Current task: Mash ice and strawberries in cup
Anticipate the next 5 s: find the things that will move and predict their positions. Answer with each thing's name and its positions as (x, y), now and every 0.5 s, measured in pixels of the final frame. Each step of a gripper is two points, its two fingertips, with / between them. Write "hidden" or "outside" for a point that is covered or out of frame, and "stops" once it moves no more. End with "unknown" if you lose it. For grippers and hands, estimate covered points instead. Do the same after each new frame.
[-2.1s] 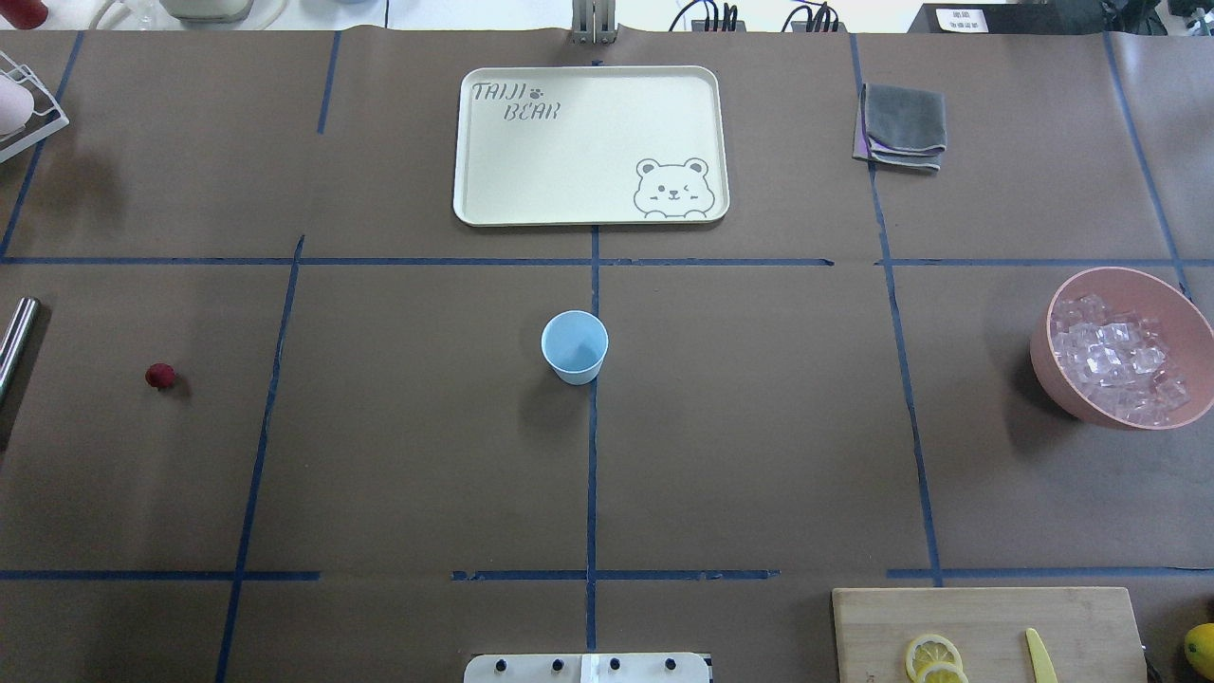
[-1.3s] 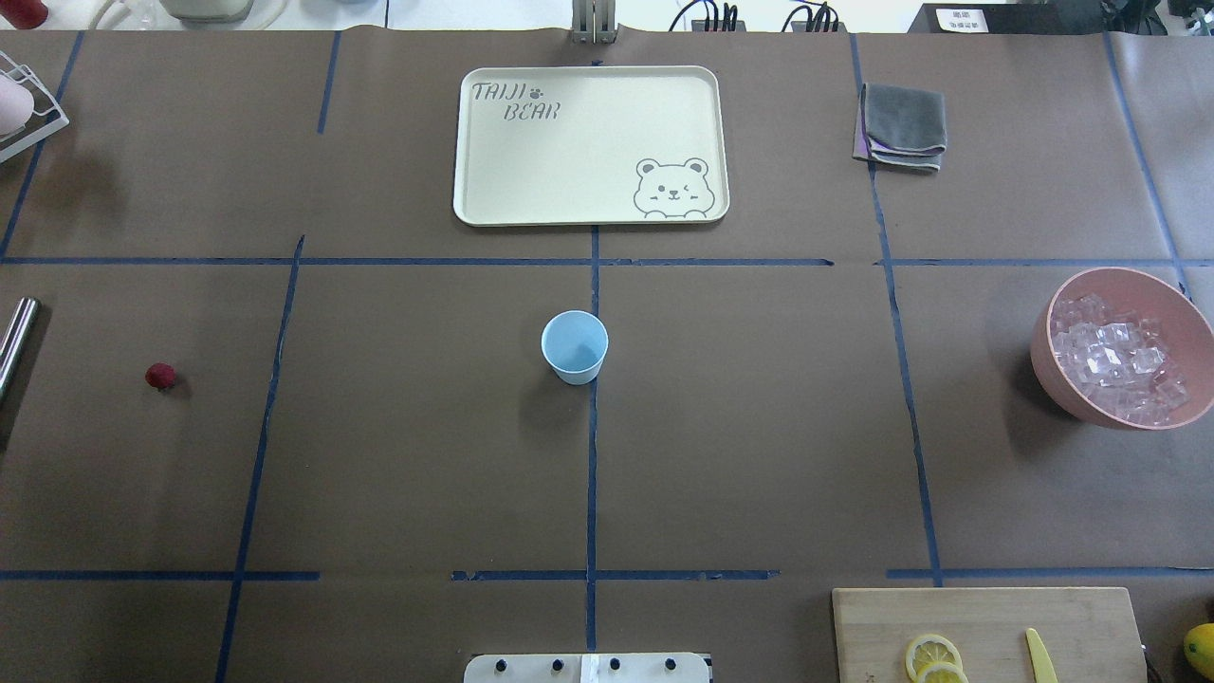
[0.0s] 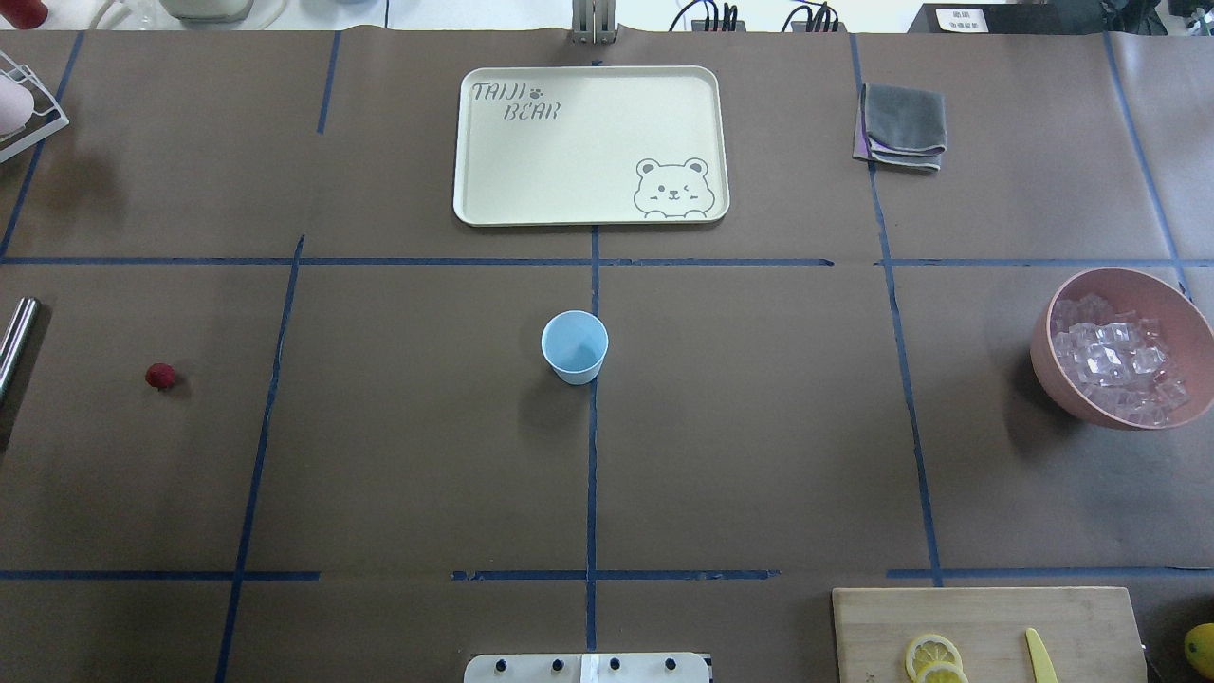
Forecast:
clear ice cube 1: (1142, 368) (1142, 368) (1142, 368) (1142, 368) (1142, 368) (1142, 368) (1142, 368) (1142, 368) (1142, 368) hidden (1047, 269)
robot's right gripper: outside (1171, 346)/outside (1148, 371)/(1203, 362) (1145, 377)/(1196, 368) (1138, 370)/(1185, 360) (1130, 367)/(1176, 356) (1131, 371)/(1175, 360) (1131, 372)/(1171, 362) (1142, 367)/(1159, 362) (1212, 337)/outside (1035, 262)/(1054, 261)

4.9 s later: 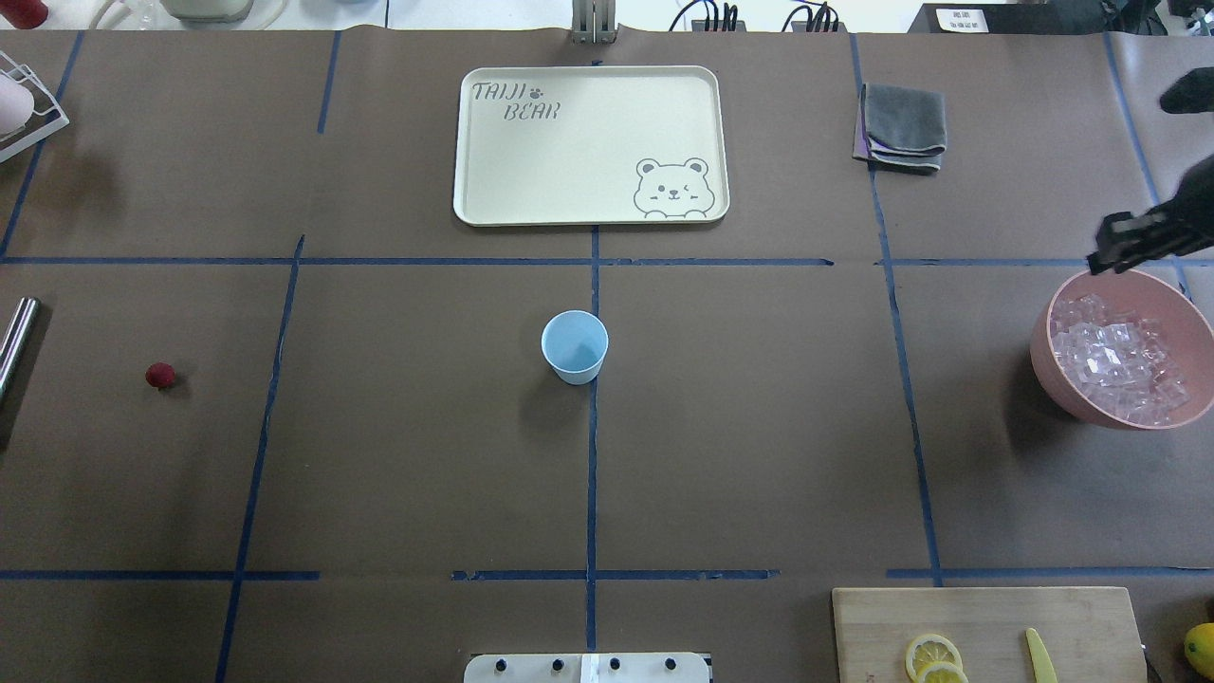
clear ice cube 1: (1095, 268) (830, 283) (628, 320) (574, 343) (567, 348) stops
robot's right gripper: (1090, 270)/(1109, 268) (804, 284)/(823, 284) (617, 321)/(636, 322) (562, 342)/(579, 343) (559, 342)/(577, 343) (550, 333)/(591, 336) (545, 330)/(598, 333) (543, 321)/(604, 324) (539, 305)/(618, 309) (690, 269)/(774, 268) (957, 260)/(1044, 252)

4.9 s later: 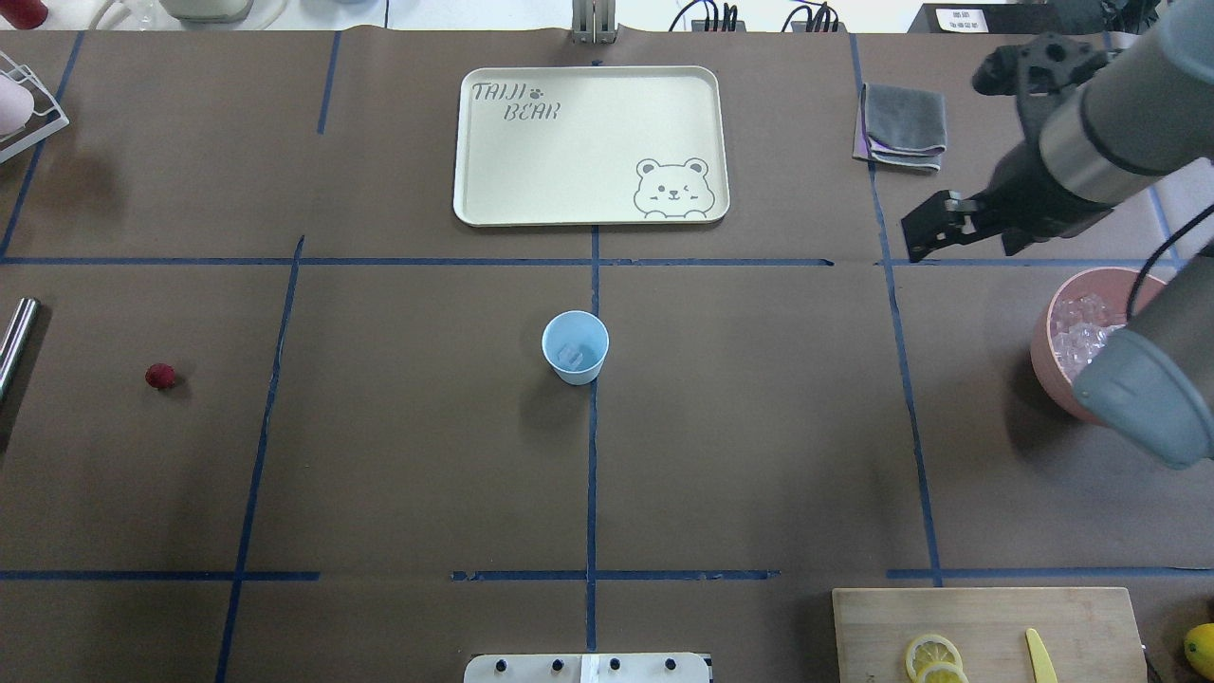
clear ice cube 2: hidden (1102, 360) (1102, 360) (1102, 360) (1102, 360) (1102, 360) (1102, 360) (1102, 360) (1110, 354) (1126, 337) (953, 310)
robot's right gripper: (914, 256)/(1001, 249) (1083, 310)/(1165, 305) (1096, 323)/(1175, 332) (1069, 340)/(1144, 350) (1064, 355)/(1138, 362) (1070, 359)/(1136, 365) (1074, 360)/(1130, 365) (1080, 359)/(1121, 363) (1090, 352)/(1109, 354) (1109, 329)/(1130, 331) (959, 299)/(979, 298)

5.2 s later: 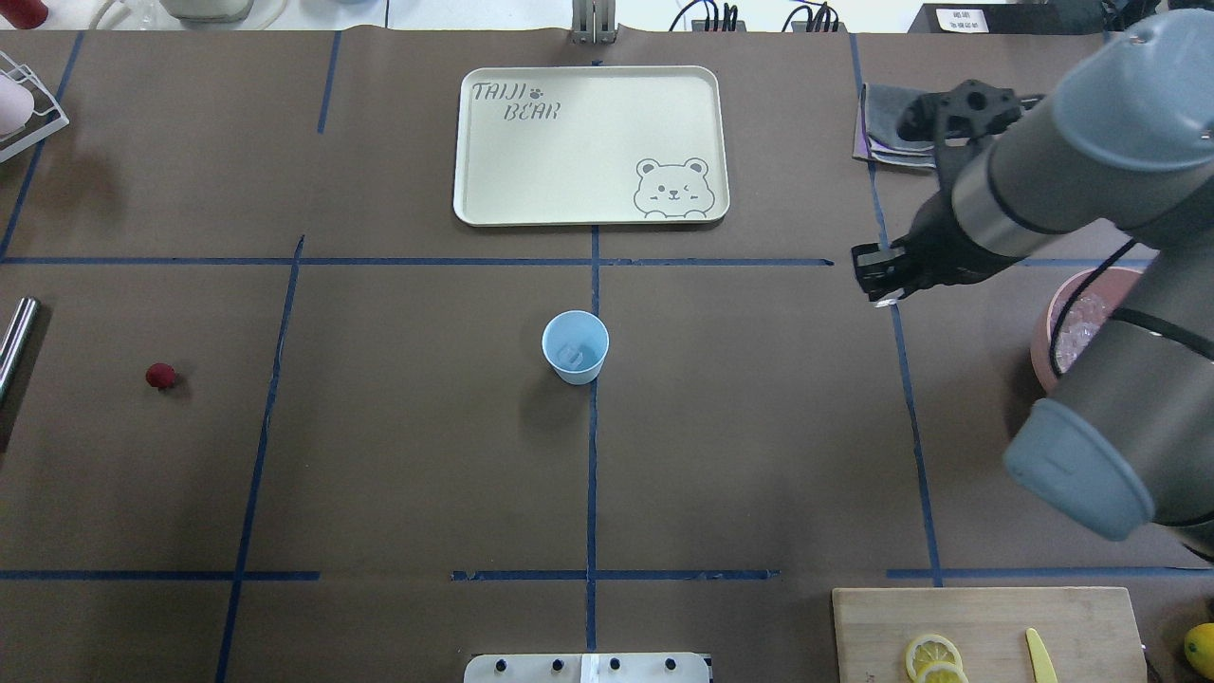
clear ice cube 2: (886, 300) (714, 337) (604, 336) (575, 336) (573, 336) (573, 337) (576, 343) (582, 353) stops
robot's right gripper: (872, 295)/(893, 293) (697, 335)/(719, 332) (597, 329)/(617, 327) (560, 328)/(579, 326) (560, 328)/(579, 326) (559, 327)/(578, 325) (550, 325)/(593, 320) (534, 322)/(609, 313) (570, 263)/(652, 259) (810, 219)/(898, 214) (1052, 261)/(1136, 239)

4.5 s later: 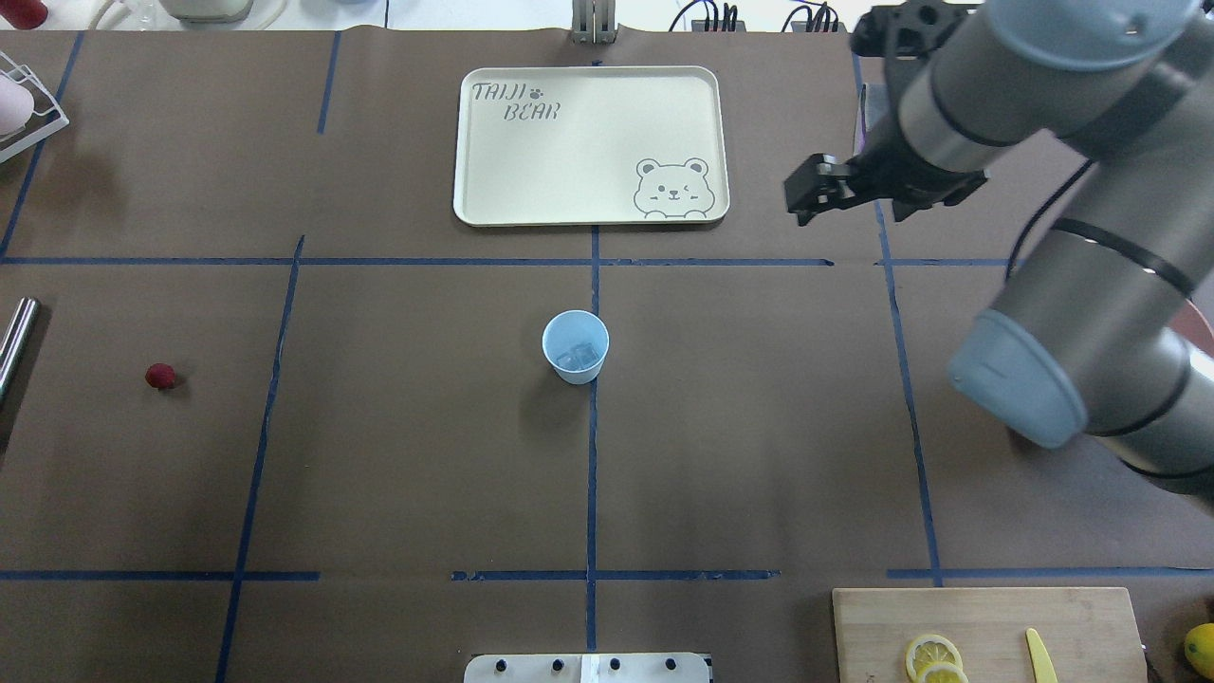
robot's right gripper: (805, 218)/(893, 214) (1050, 260)/(1135, 238) (1099, 306)/(1172, 282) (1103, 330)/(1171, 305) (1091, 348)/(1147, 326) (1085, 346)/(1131, 330) (1090, 355)/(1133, 341) (1090, 356)/(1133, 341) (1087, 350)/(1129, 335) (1089, 351)/(1132, 336) (1101, 347)/(1120, 340)

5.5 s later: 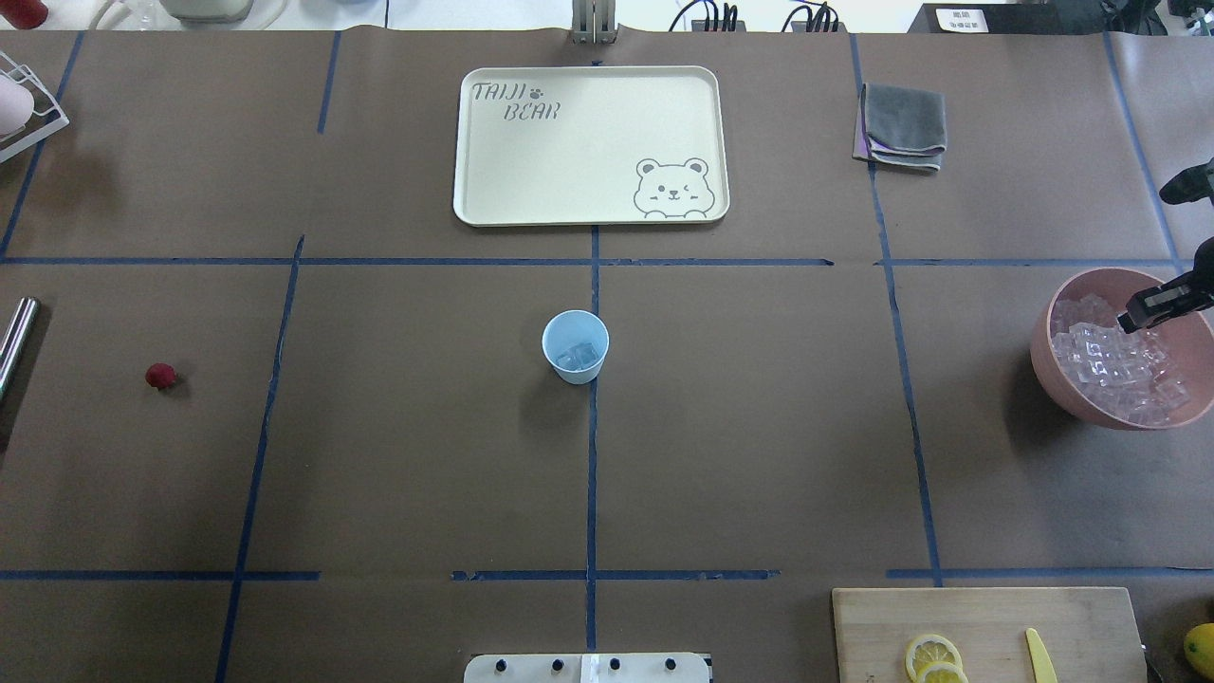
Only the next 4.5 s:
clear ice cube 3: (1132, 326) (1095, 274) (883, 279) (677, 297) (610, 320) (591, 334) (578, 335) (573, 337) (571, 343) (569, 347)
robot's right gripper: (1124, 325)/(1140, 321) (1098, 274)/(1116, 270) (857, 278)/(876, 276) (647, 300)/(666, 299) (600, 322)/(618, 320) (582, 335)/(600, 332) (565, 332)/(583, 329) (563, 331)/(582, 328) (548, 330)/(587, 324) (540, 328)/(594, 320)

